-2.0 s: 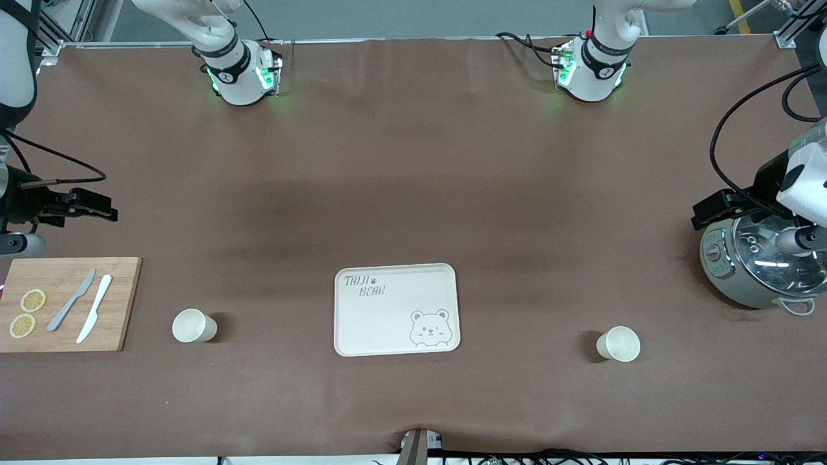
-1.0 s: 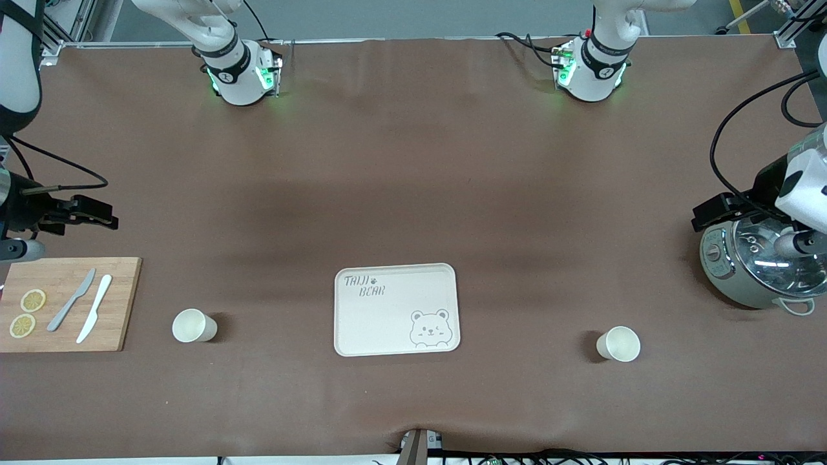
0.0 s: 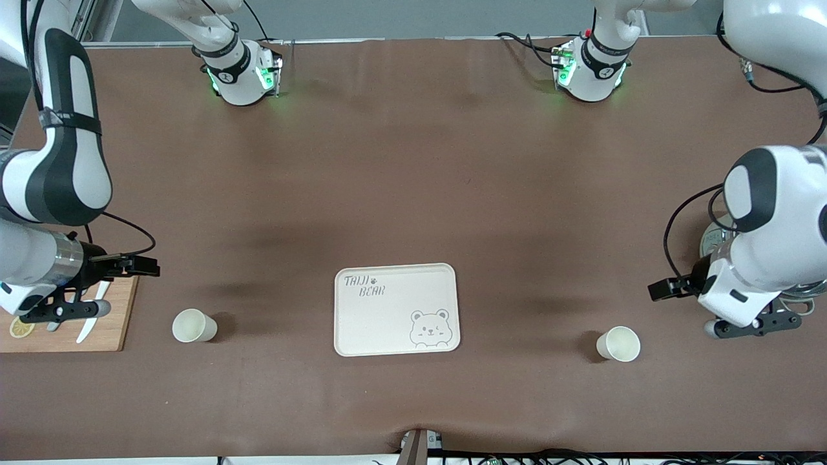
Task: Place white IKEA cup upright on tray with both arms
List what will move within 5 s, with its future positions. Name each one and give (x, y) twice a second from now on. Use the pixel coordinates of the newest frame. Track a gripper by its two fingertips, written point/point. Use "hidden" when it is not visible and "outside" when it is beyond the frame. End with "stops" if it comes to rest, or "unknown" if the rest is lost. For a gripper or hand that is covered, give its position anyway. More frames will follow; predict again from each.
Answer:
white cup: (194, 325) (194, 325) (194, 325) (194, 325) (194, 325) (194, 325) (194, 325) (194, 325) (195, 327) (210, 330) (242, 327)
white cup: (618, 344) (618, 344) (618, 344) (618, 344) (618, 344) (618, 342) (616, 347) (601, 336) (552, 325) (506, 312) (471, 301)
robot's left gripper: (655, 297)/(699, 290) (652, 326)/(692, 318) (639, 336)/(677, 329) (626, 340)/(662, 333) (625, 340)/(648, 335) (630, 340)/(631, 340) (629, 347)/(630, 346) (612, 334)/(613, 334) (562, 322)/(564, 321) (516, 307)/(517, 307) (480, 295)/(481, 295)
robot's right gripper: (115, 277)/(158, 272) (130, 292)/(170, 288) (141, 310)/(180, 306) (145, 322)/(183, 319) (152, 331)/(189, 328) (160, 329)/(196, 327) (168, 330)/(194, 328) (184, 330)/(186, 330) (184, 331)/(186, 331) (196, 330)/(198, 330) (232, 327)/(233, 327)

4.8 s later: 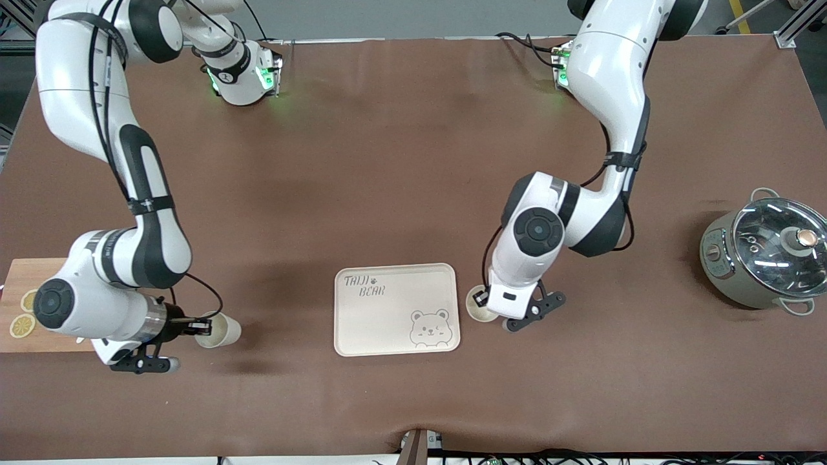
white cup: (218, 331) (273, 322) (335, 309) (357, 306) (365, 307) stops
white cup: (483, 304) (455, 297) (439, 294) stops
robot's left gripper: (493, 298)/(494, 298) (465, 292)/(466, 292) (449, 289)/(450, 288) (446, 291)/(449, 289) (437, 302)/(461, 288) (459, 312)/(491, 291) (511, 304)/(547, 284) (570, 292)/(610, 275) (622, 279)/(666, 268) (663, 261)/(710, 258) (684, 245)/(735, 245)
robot's right gripper: (209, 331)/(210, 331) (263, 320)/(265, 321) (327, 306)/(329, 306) (348, 305)/(349, 306) (359, 305)/(360, 306) (356, 304)/(364, 308) (341, 301)/(371, 314) (335, 292)/(368, 305) (289, 234)/(330, 249) (188, 186)/(236, 192) (67, 204)/(115, 205)

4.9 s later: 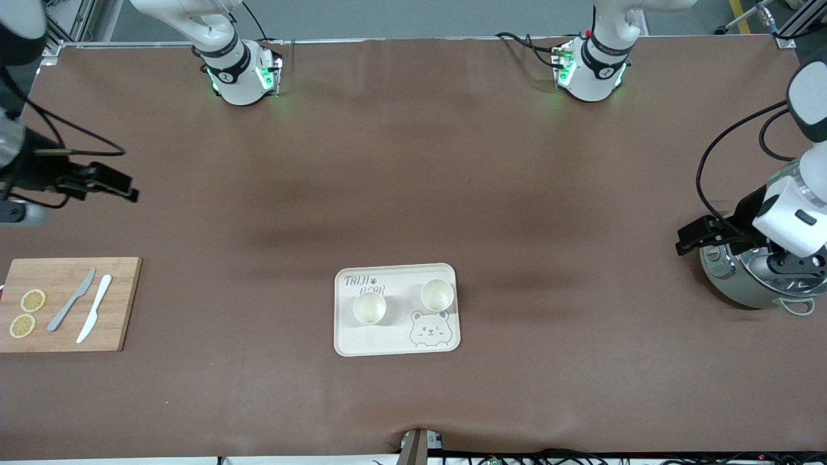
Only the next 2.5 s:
robot's left gripper: (680, 251)/(730, 251) (693, 234)/(745, 234) (706, 227)/(759, 226) (708, 227)/(762, 226) (714, 215)/(769, 214) (717, 203)/(772, 202)
robot's right gripper: (90, 195)/(137, 197) (59, 216)/(108, 217) (59, 216)/(108, 217) (59, 214)/(108, 215) (44, 205)/(93, 208) (45, 205)/(95, 207)

